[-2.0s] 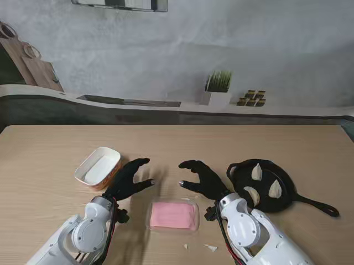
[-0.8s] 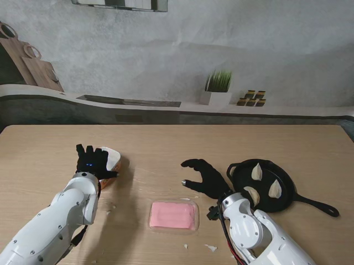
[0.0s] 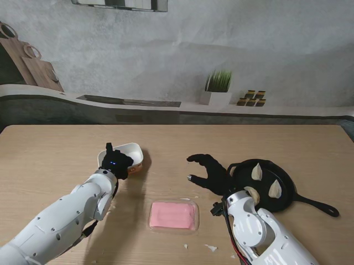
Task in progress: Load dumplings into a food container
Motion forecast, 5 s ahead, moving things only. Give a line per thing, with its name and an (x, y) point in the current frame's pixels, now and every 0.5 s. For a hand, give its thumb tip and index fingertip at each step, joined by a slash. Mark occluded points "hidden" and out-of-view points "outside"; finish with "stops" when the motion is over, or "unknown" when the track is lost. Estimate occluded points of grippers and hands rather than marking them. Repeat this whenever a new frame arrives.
white and orange food container: (121, 160) (160, 167) (178, 170) stops
left robot hand: (126, 176)/(132, 163) (163, 182)/(169, 170) (179, 186)/(186, 174) (182, 192)/(189, 169) (166, 173)/(164, 144) (144, 171)/(137, 148) (144, 171)/(138, 150) (143, 171)/(137, 151) stops
right robot hand: (188, 177)/(188, 159) (192, 174)/(192, 156) (193, 174)/(192, 155) (194, 173)/(194, 154) (194, 173)/(194, 154) (195, 180)/(192, 160) (260, 186)/(249, 163) (251, 201)/(253, 178) (249, 204)/(251, 185) (249, 203)/(250, 190) (249, 203)/(249, 192)

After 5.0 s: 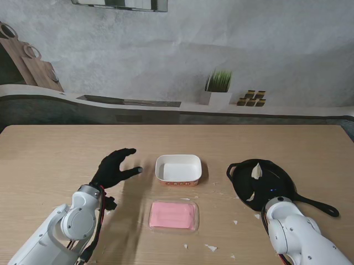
pale dumpling: (252, 194) (252, 194) (253, 196) (255, 187) (246, 172) (200, 158) (178, 160) (169, 165) (170, 169) (175, 172) (179, 174)
left robot hand: (141, 169)/(135, 150) (141, 169)/(134, 150) (140, 168)/(134, 150) (139, 168)/(133, 150) (139, 167)/(132, 149) (134, 165)/(128, 147) stops
right robot hand: (249, 203)/(249, 192) (249, 203)/(249, 192) (251, 205)/(249, 193) (257, 195)/(250, 182) (252, 180)/(242, 165) (207, 167)/(198, 153) (184, 166)/(176, 155) (176, 171)/(168, 161) (191, 174)/(184, 162) (222, 176)/(216, 159) (252, 178)/(247, 156)

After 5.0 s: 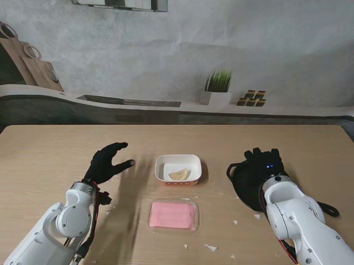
right robot hand: (252, 178)/(247, 156) (261, 191)/(262, 172) (264, 196)/(268, 181) (266, 196)/(269, 183) (266, 195)/(269, 183) (266, 194)/(267, 182) (266, 193)/(264, 180) (249, 183)/(245, 172) (225, 170)/(221, 161) (198, 159)/(193, 152) (176, 161)/(172, 153)

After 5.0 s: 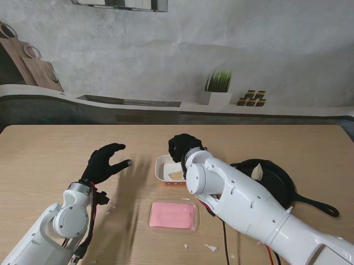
left robot hand: (131, 162)/(124, 146) (131, 162)/(124, 146) (131, 162)/(124, 146) (130, 162)/(124, 146) (133, 163)/(128, 147) (135, 164)/(131, 149) stops
right robot hand: (176, 161)/(172, 153) (170, 165)/(166, 157) (176, 163)/(172, 147) (221, 164)/(217, 144) (249, 178)/(241, 161) (258, 184)/(249, 169) (256, 184)/(248, 171) (256, 183)/(249, 173) (256, 182)/(251, 174) (256, 181)/(252, 173) (255, 178)/(249, 170)

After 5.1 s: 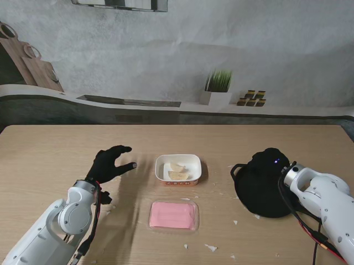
pale dumpling: hidden (240, 165) (188, 158) (185, 161) (187, 166) (192, 172) stops
left robot hand: (136, 165)/(131, 149) (136, 164)/(131, 148) (132, 162)/(127, 146) (132, 163)/(127, 147) (133, 165)/(129, 149) (135, 172)/(131, 156) (140, 196)/(136, 181) (148, 206)/(138, 201) (151, 207)/(140, 200) (152, 208)/(142, 201) (153, 208)/(144, 202)
right robot hand: (254, 177)/(248, 169) (240, 171)/(231, 164) (195, 165)/(184, 161) (191, 167)/(180, 162) (188, 167)/(178, 159) (188, 170)/(180, 157) (196, 191)/(197, 177) (195, 208)/(204, 198) (194, 211)/(204, 202) (188, 207)/(198, 203) (183, 205)/(194, 202)

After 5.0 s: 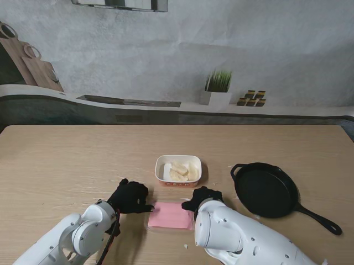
clear lid with pink label: (171, 215) (167, 217) (167, 219) (167, 219) (166, 219) (164, 219) (166, 213) (167, 211) (170, 201) (171, 187) (169, 176)
left robot hand: (153, 208)/(144, 202) (153, 210)/(145, 202) (154, 210)/(145, 202) (154, 211)/(145, 203) (153, 211)/(145, 203) (152, 210)/(144, 202) (153, 210)/(144, 201) (150, 209)/(144, 199) (146, 191)/(140, 177) (143, 171)/(136, 153) (142, 171)/(136, 153)
right robot hand: (183, 205)/(194, 202) (184, 205)/(193, 203) (183, 207)/(191, 203) (187, 215)/(196, 207) (184, 215)/(192, 210) (180, 211)/(189, 210) (178, 210)/(186, 202) (180, 208)/(187, 200) (181, 199)/(187, 191) (182, 187)/(188, 178) (180, 176)/(187, 168)

